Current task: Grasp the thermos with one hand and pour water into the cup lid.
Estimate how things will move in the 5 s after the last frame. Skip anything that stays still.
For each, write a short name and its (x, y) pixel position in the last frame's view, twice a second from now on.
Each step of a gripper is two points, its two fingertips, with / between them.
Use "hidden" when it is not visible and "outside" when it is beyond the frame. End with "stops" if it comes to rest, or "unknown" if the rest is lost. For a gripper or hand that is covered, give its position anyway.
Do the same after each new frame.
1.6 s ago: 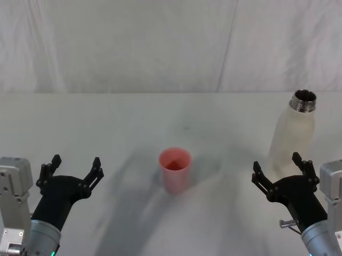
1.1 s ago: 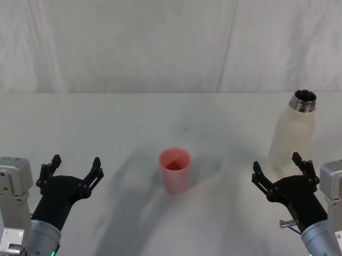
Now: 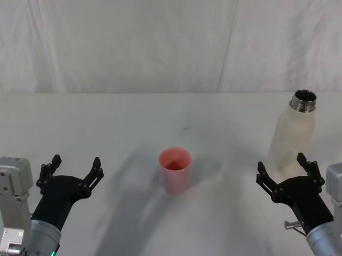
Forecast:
cream thermos bottle: (291, 141) (291, 141) (291, 141) (291, 141) (291, 141) (292, 140) (289, 139) (289, 139) (289, 139) (288, 136) (284, 119)
robot's right gripper: (261, 163)/(298, 156) (275, 165)/(313, 159) (274, 162)/(309, 159) (276, 155)/(311, 153) (277, 150)/(311, 147) (274, 144)/(308, 140) (270, 140)/(303, 135) (267, 137)/(300, 133) (268, 137)/(299, 133) (268, 136)/(299, 131) (262, 120)/(294, 107)

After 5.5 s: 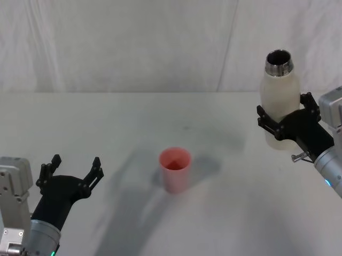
cream thermos bottle: (281, 101) (271, 105) (254, 113) (234, 121) (229, 128) (233, 130) (233, 131) (230, 132) (228, 132) (229, 130) (230, 127)
robot's right gripper: (259, 107)/(291, 91) (253, 112)/(283, 92) (234, 123)/(257, 96) (219, 135)/(236, 106) (217, 142)/(230, 112) (223, 143)/(234, 113) (223, 143)/(233, 113) (219, 145)/(227, 115) (219, 145)/(225, 115) (219, 142)/(224, 112) (221, 140)/(225, 111)

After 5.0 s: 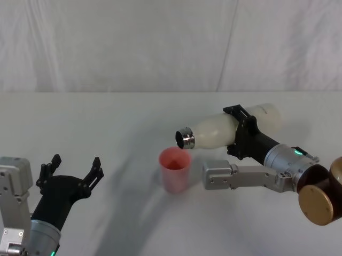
cream thermos bottle: (230, 127) (230, 126) (230, 125) (229, 124) (229, 124) (230, 123) (229, 123) (230, 123) (230, 123) (231, 124) (238, 118)
robot's right gripper: (221, 140)/(225, 111) (221, 139)/(225, 109) (222, 138)/(225, 109) (220, 138)/(223, 108) (220, 138)/(223, 108) (221, 138)/(224, 108) (221, 137)/(223, 107) (222, 137)/(224, 107) (223, 136)/(225, 107) (223, 137)/(226, 107) (222, 136)/(234, 106)

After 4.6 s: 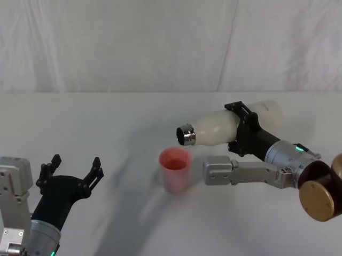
cream thermos bottle: (231, 124) (240, 117) (249, 110) (256, 104) (261, 100) (274, 103) (282, 112) (289, 121) (294, 128) (293, 132) (292, 134)
robot's right gripper: (223, 137)/(227, 107) (221, 133)/(236, 104) (225, 118)/(250, 93) (236, 112)/(265, 90) (241, 108)/(271, 88) (253, 109)/(284, 94) (264, 115)/(295, 104) (271, 121)/(302, 113) (274, 128)/(305, 121) (274, 132)/(304, 124) (272, 133)/(302, 126)

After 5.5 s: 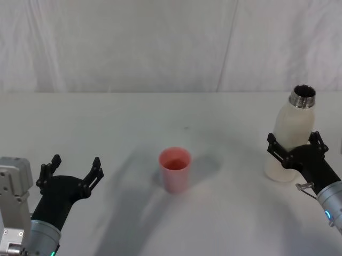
robot's right gripper: (270, 134)/(300, 127) (270, 136)/(300, 129) (270, 136)/(300, 129) (270, 136)/(301, 129) (269, 137)/(300, 130) (269, 138)/(301, 131) (272, 140)/(304, 134) (276, 142)/(308, 136) (272, 143)/(304, 136) (273, 147)/(306, 140) (277, 150)/(310, 144)

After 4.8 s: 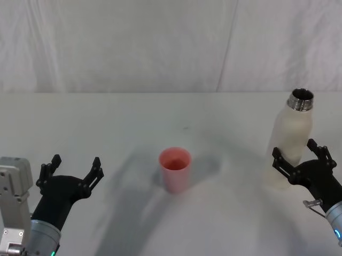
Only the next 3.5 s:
robot's right gripper: (275, 149)/(308, 142) (280, 154)/(313, 147) (282, 167)/(317, 157) (268, 172)/(303, 159) (251, 179)/(285, 166) stops

